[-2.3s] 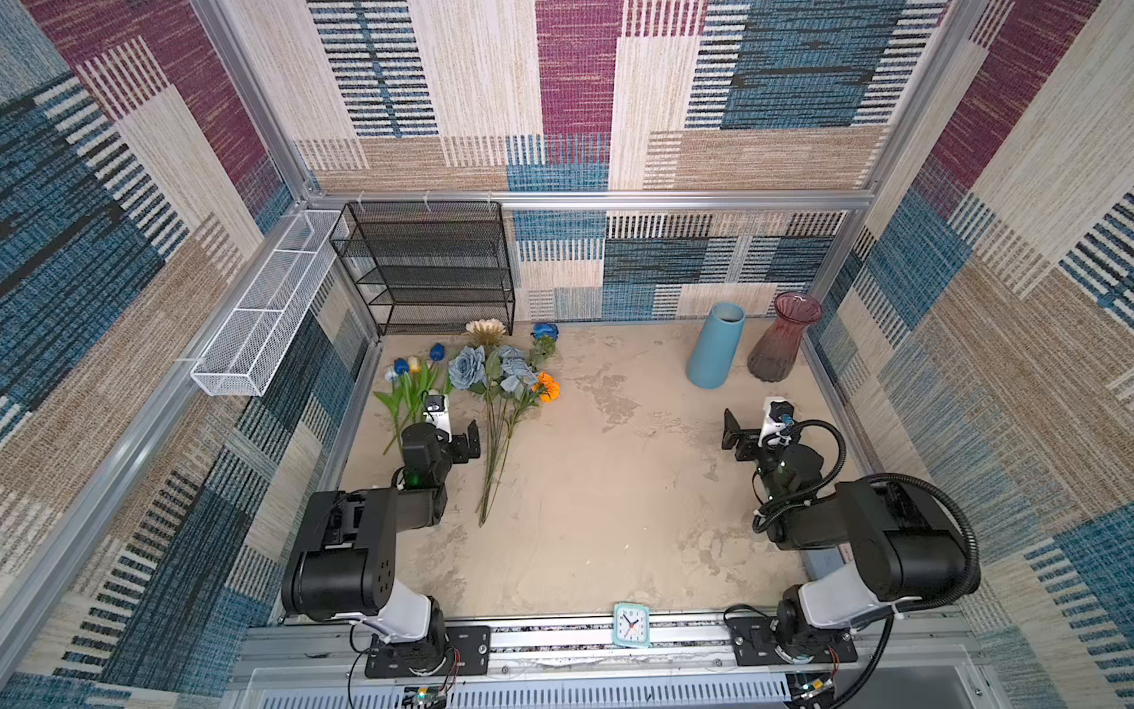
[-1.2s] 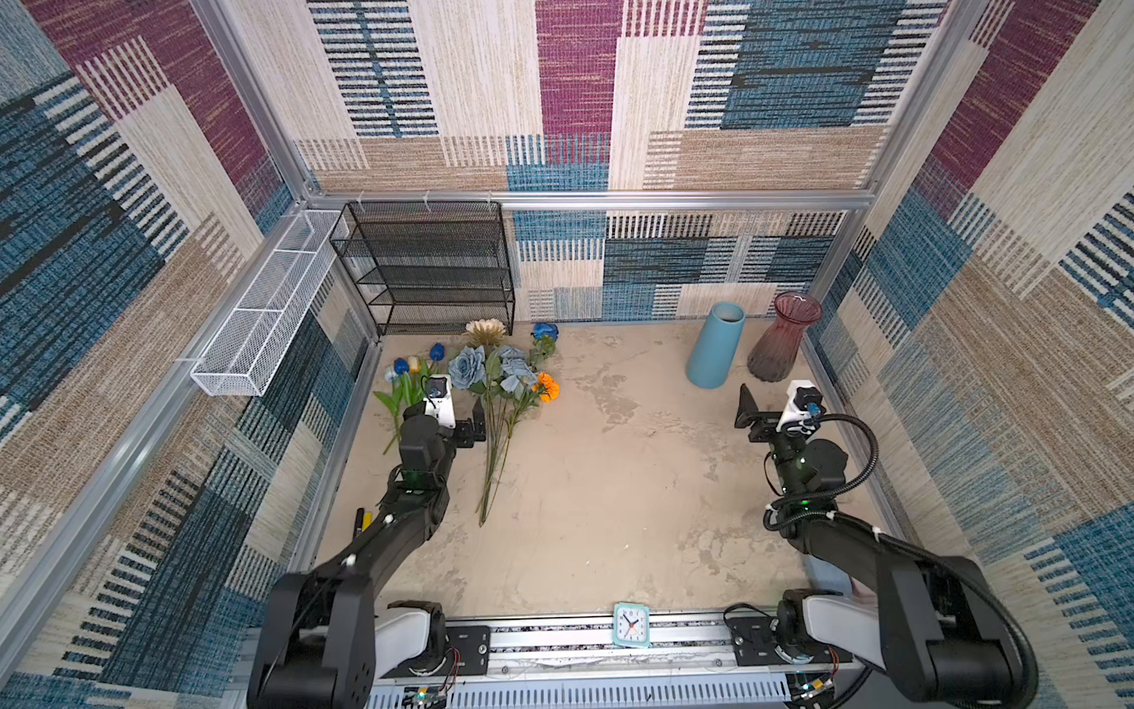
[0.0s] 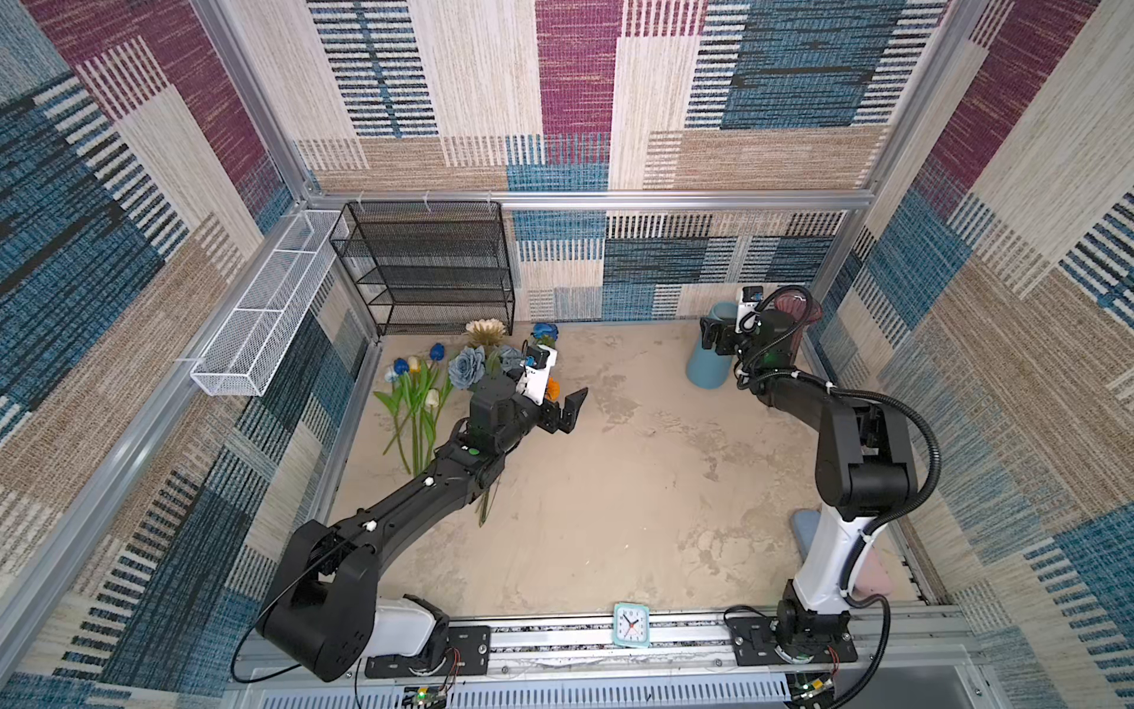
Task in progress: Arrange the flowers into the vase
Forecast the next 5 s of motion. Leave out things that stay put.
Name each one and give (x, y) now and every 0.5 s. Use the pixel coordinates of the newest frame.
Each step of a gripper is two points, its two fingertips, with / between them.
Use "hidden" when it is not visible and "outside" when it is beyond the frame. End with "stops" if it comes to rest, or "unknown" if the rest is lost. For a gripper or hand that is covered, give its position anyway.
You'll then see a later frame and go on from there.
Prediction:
blue ceramic vase: (716, 346) (715, 348) (692, 366) (638, 399) (610, 416) stops
cream sunflower: (485, 386) (485, 386) (485, 386) (485, 386) (485, 386) (485, 386) (485, 386) (487, 384) (483, 378) (471, 351) (506, 260)
robot's left gripper: (546, 371)/(586, 391) (540, 375)/(581, 394) (523, 378)/(567, 394) (482, 393)/(523, 396) (468, 417)/(500, 416) (469, 415)/(503, 414) (476, 408)/(499, 407) (487, 412)/(492, 412) (480, 409)/(482, 409) (471, 392)/(472, 392) (505, 347)/(506, 348)
robot's right gripper: (703, 320)/(742, 318) (701, 322)/(734, 318) (695, 335)/(726, 327) (603, 401)/(619, 372) (592, 411)/(605, 379) (595, 410)/(613, 371) (608, 379)/(634, 337) (632, 404)/(661, 360) (637, 418)/(666, 373) (639, 430)/(667, 386) (643, 442)/(671, 397)

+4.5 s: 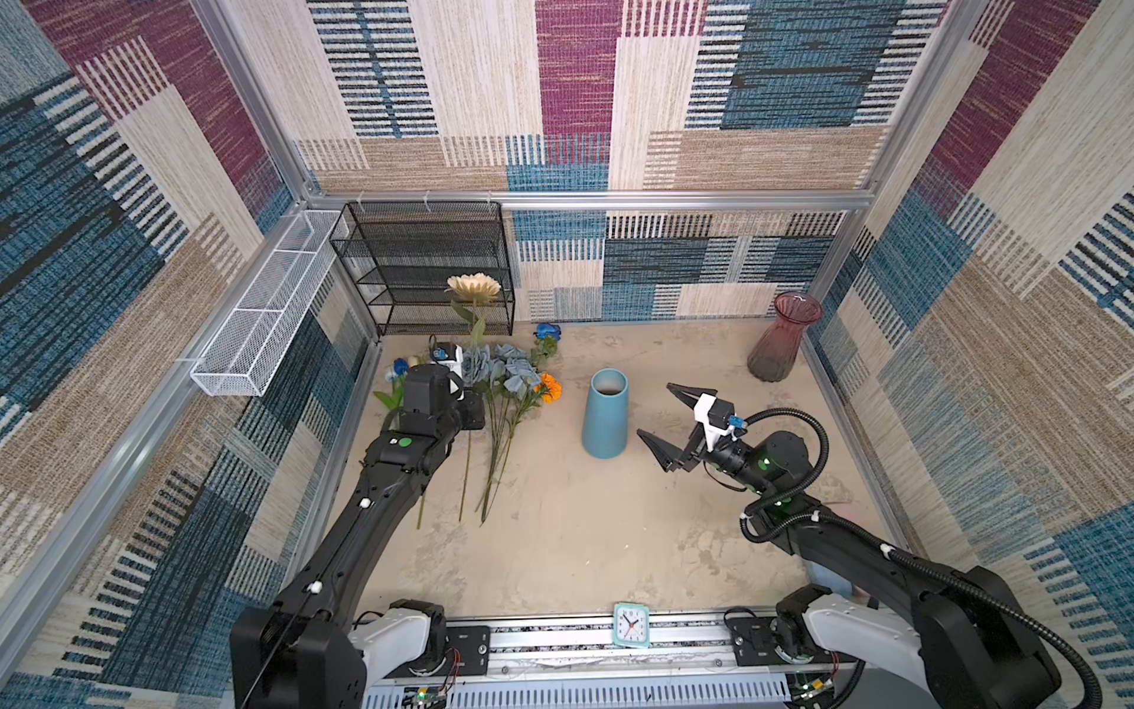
cream sunflower: (471, 351) (506, 260) (556, 185) (589, 194) (616, 236) (644, 284) (659, 345) (651, 372) (658, 373) stops
robot's left gripper: (471, 392)/(472, 392) (505, 347)/(506, 348) (564, 272)/(565, 273) (599, 286)/(600, 287) (611, 316)/(612, 317) (626, 351)/(627, 352) (617, 366)/(626, 374) (597, 363)/(611, 374) (474, 361)/(504, 363) (473, 417)/(497, 416) (483, 431)/(503, 430)
robot's right gripper: (639, 430)/(667, 386) (643, 442)/(671, 397) (648, 448)/(677, 403) stops

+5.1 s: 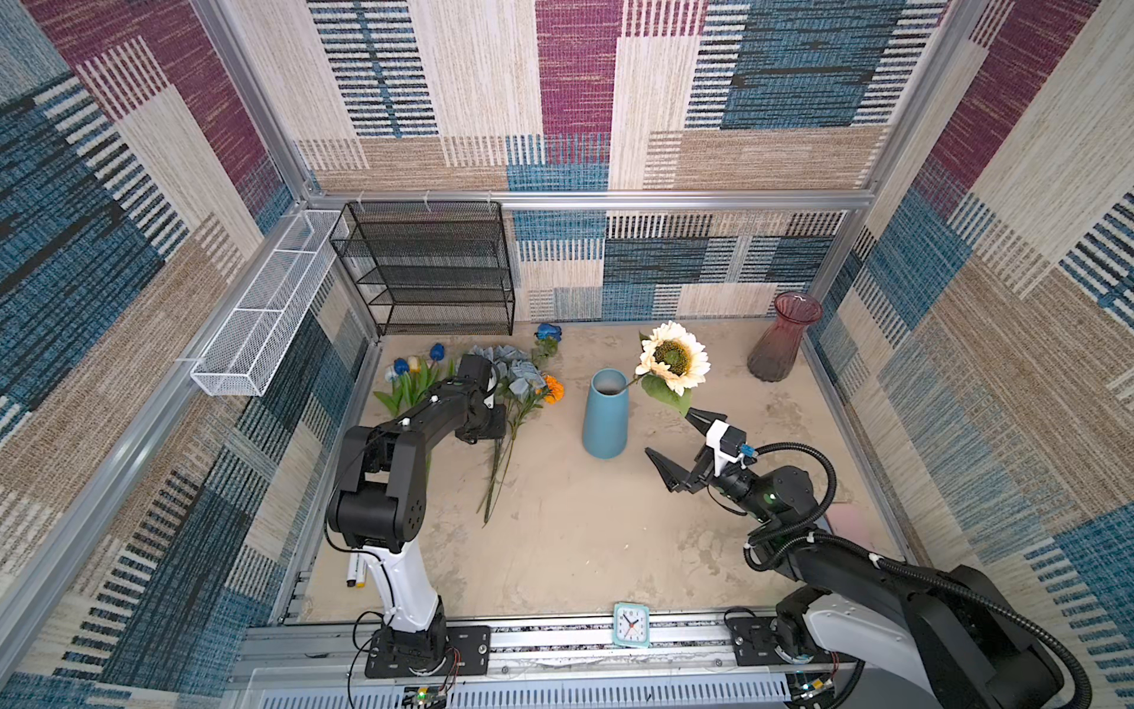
pale blue rose bouquet: (501, 399) (499, 396) (487, 387) (484, 379) (473, 353) (494, 291) (534, 263) (574, 236) (599, 261) (611, 297) (620, 319)
robot's left gripper: (485, 432)/(503, 431) (494, 431)/(497, 431) (484, 424)/(486, 424) (483, 422)/(485, 421) (478, 399)/(480, 399) (509, 357)/(511, 357) (556, 293)/(558, 294) (599, 286)/(601, 287) (610, 320)/(611, 320) (612, 351)/(614, 352) (609, 360)/(616, 365)

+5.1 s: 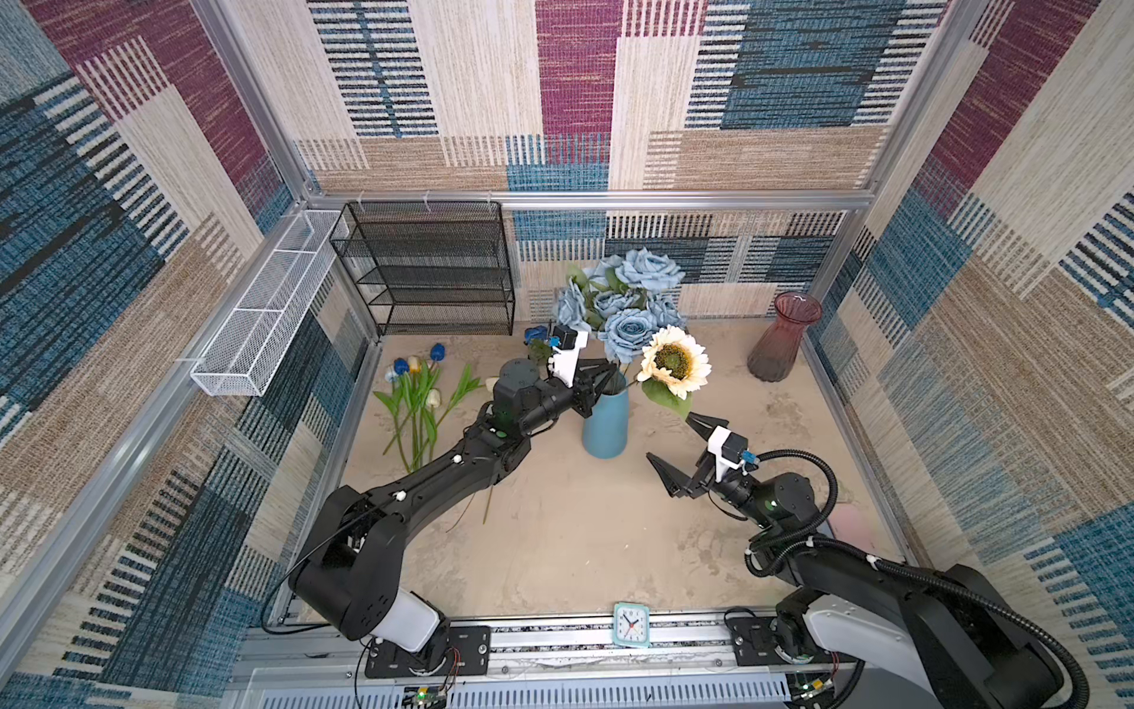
deep blue rose: (521, 388) (521, 388) (521, 388) (521, 388) (521, 388) (517, 388) (519, 373) (522, 349) (526, 284) (520, 196) (541, 148)
robot's left gripper: (608, 362)/(616, 367) (592, 371)/(604, 378) (512, 363)/(535, 368) (488, 410)/(508, 412) (493, 444)/(506, 446) (498, 447)/(500, 447) (497, 431)/(499, 431) (497, 424)/(499, 424) (517, 397)/(520, 397) (536, 348)/(538, 349) (567, 312)/(570, 313)

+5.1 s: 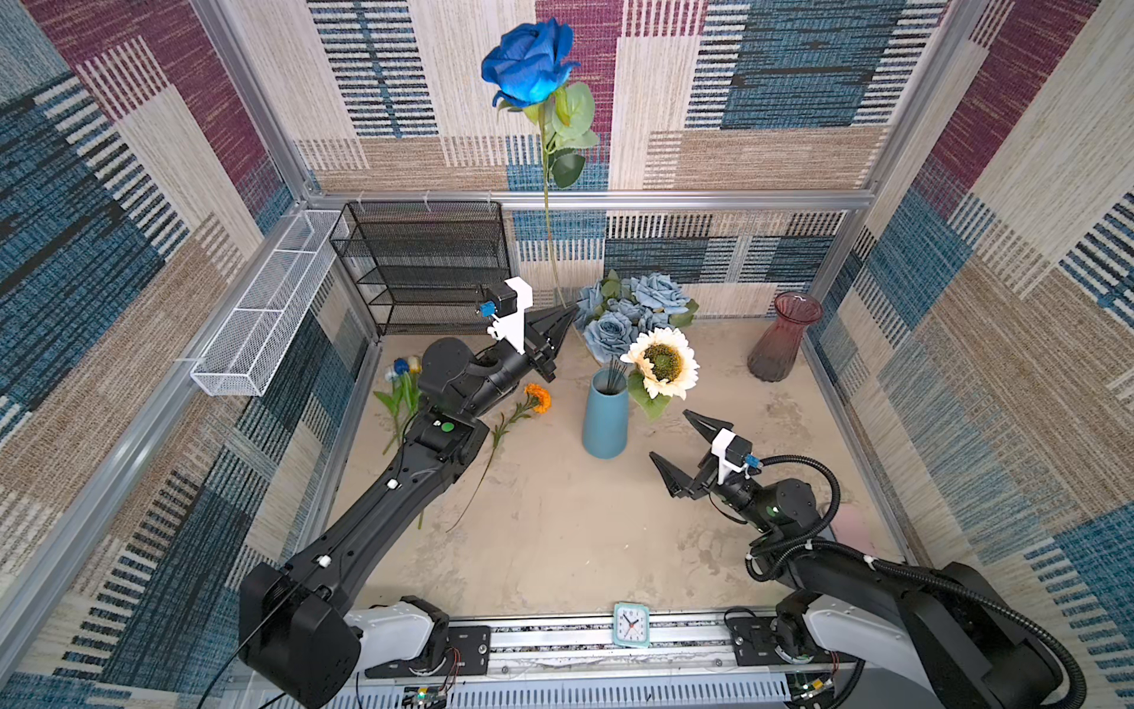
deep blue rose: (546, 138) (581, 179) (590, 218) (604, 251) (593, 291) (585, 290) stops
robot's left gripper: (574, 305)/(576, 307) (586, 317)/(588, 319) (591, 339)/(593, 340) (595, 355)/(601, 359) (581, 361)/(592, 368) (496, 362)/(528, 371) (477, 428)/(504, 431) (478, 452)/(499, 456) (488, 457)/(500, 459) (497, 457)/(498, 457) (498, 451)/(499, 451)

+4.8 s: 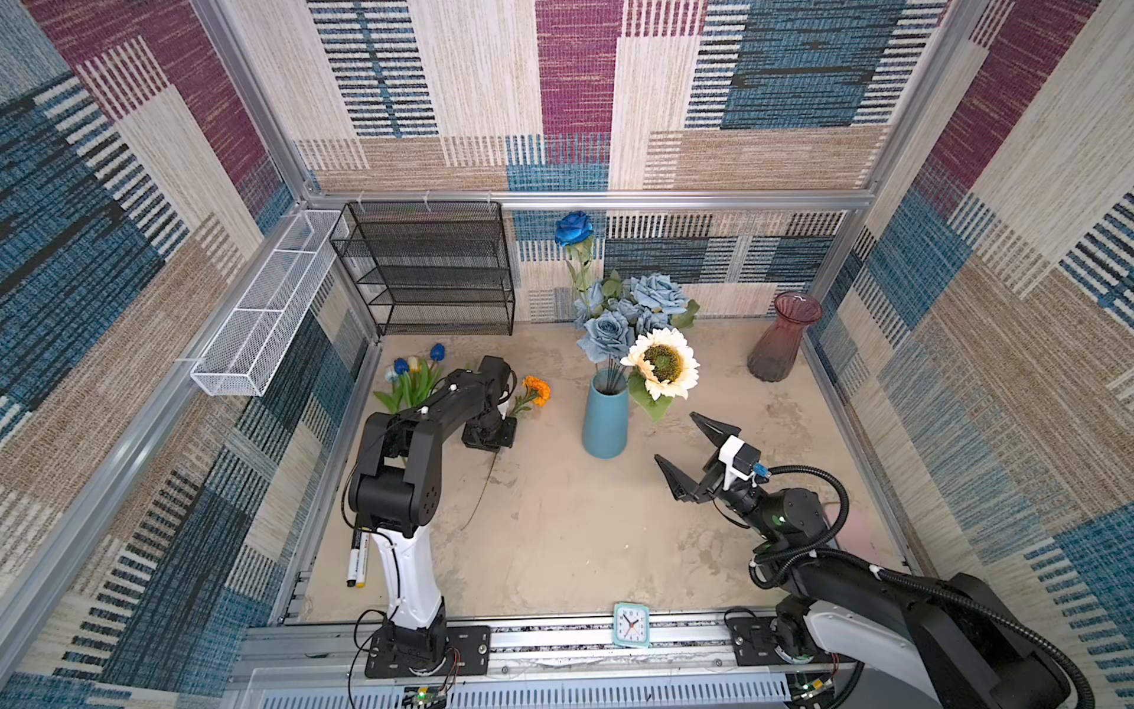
orange flower: (514, 422) (517, 413) (523, 355) (521, 300) (526, 266) (549, 289) (537, 280) (555, 292) (575, 313) (591, 329) (590, 375)
robot's left gripper: (497, 450)/(499, 450) (502, 444)/(503, 444) (511, 409)/(512, 409) (531, 351)/(532, 352) (563, 310)/(564, 310) (572, 324)/(573, 325) (568, 315)/(569, 316) (578, 329)/(579, 330) (587, 354)/(587, 354) (596, 368)/(597, 368) (587, 372)/(601, 382)

